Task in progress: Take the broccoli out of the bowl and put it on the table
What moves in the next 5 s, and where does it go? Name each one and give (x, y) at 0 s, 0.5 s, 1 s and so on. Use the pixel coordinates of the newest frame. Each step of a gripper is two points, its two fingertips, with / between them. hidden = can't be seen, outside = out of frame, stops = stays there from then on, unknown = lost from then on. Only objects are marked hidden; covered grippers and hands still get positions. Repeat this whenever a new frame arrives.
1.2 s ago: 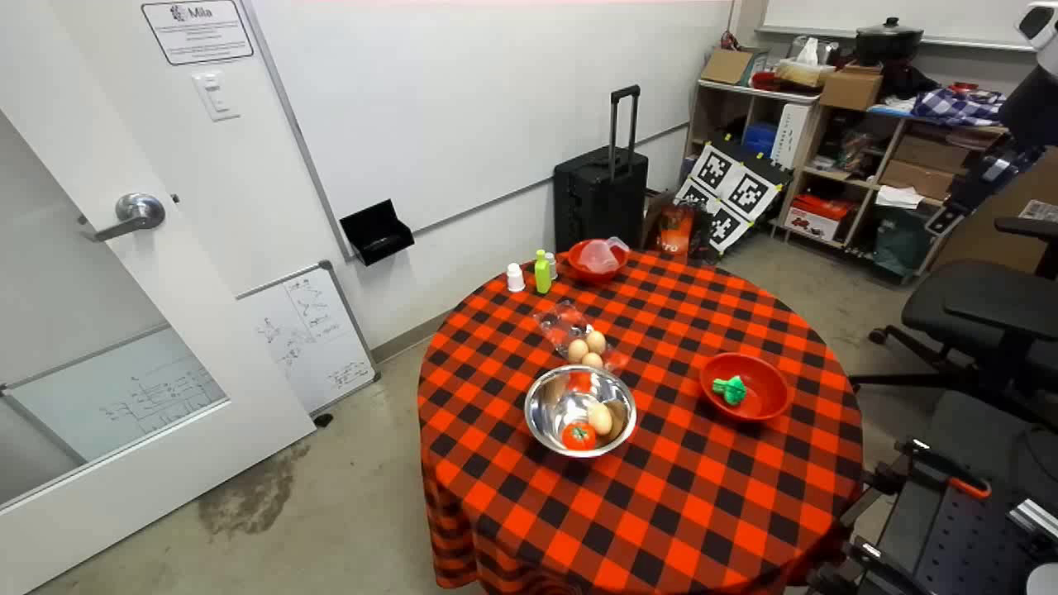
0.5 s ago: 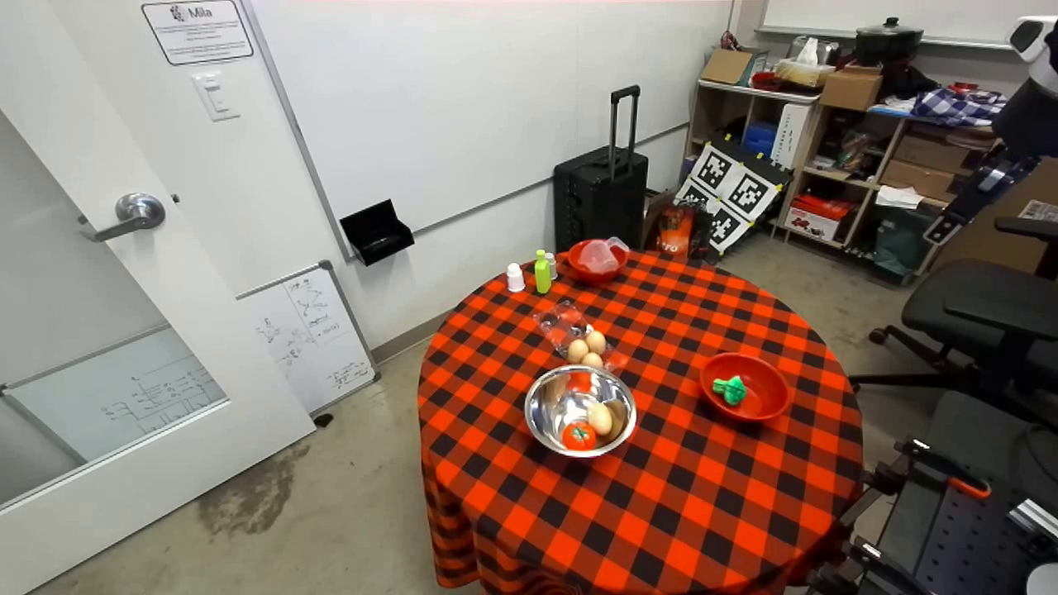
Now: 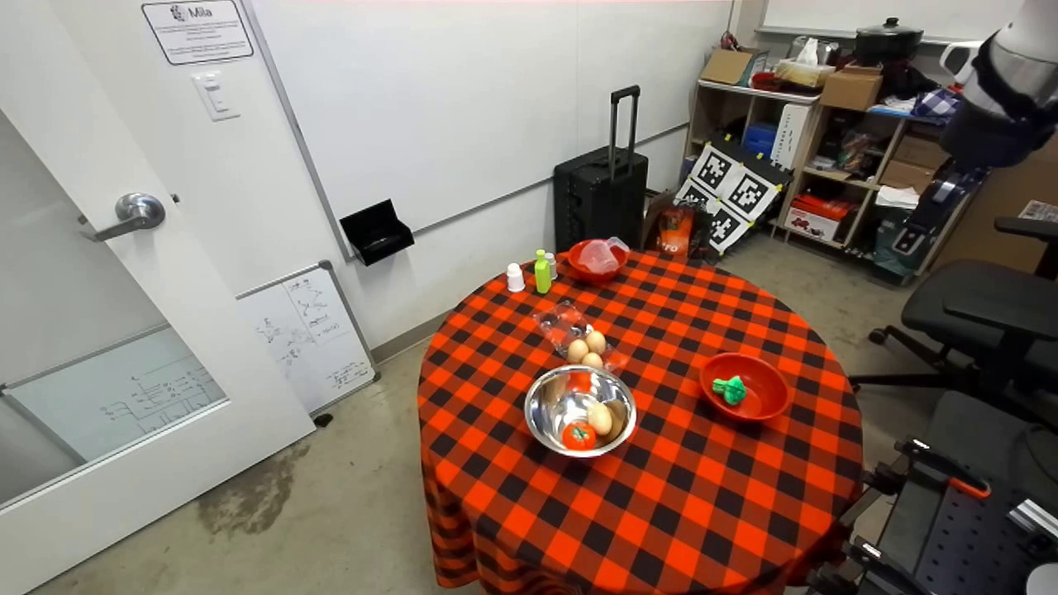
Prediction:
green toy broccoli: (729, 390) (729, 390) (729, 390) (729, 390) (729, 390) (730, 390) (732, 388) (736, 385) (741, 384) (741, 373) (741, 355)
gripper: (926, 214)/(898, 248) (829, 272)/(814, 308) (777, 308)/(769, 343) (764, 337)/(753, 367) (754, 356)/(743, 385) (745, 366)/(733, 394) (737, 373)/(725, 401) (733, 382)/(726, 396) (732, 384)/(729, 391) (731, 373)/(728, 380) (728, 356)/(726, 363)

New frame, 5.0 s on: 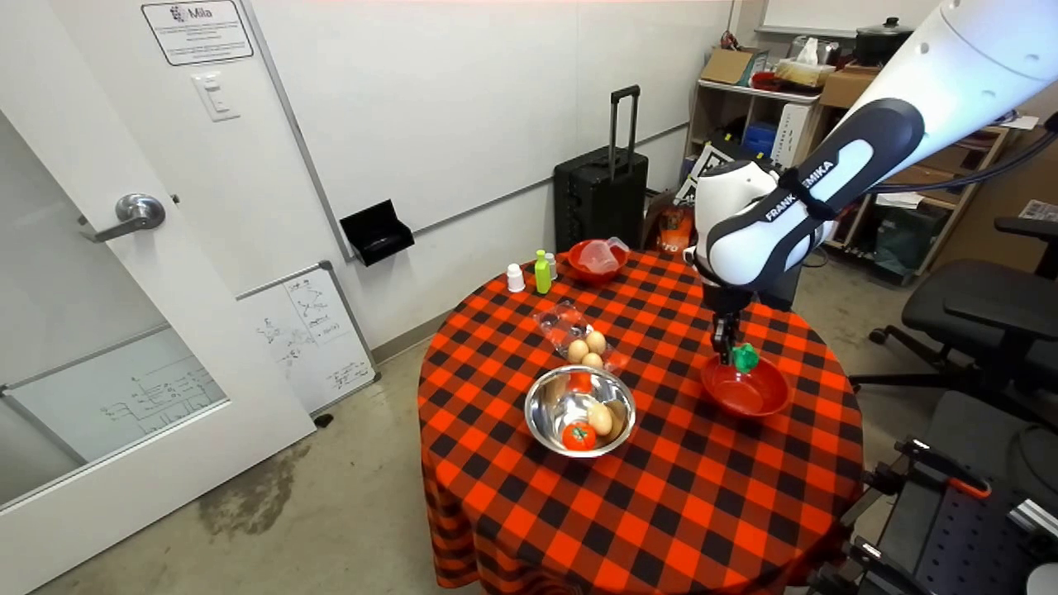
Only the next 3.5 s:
green toy broccoli: (741, 355) (719, 386) (709, 420) (701, 426) (693, 432) stops
gripper: (728, 356)/(726, 363) (703, 387)/(703, 395) (695, 421)/(696, 429) (689, 434)/(688, 442) (684, 428)/(681, 440) (681, 413)/(674, 443) (678, 382)/(671, 414) (685, 353)/(681, 385)

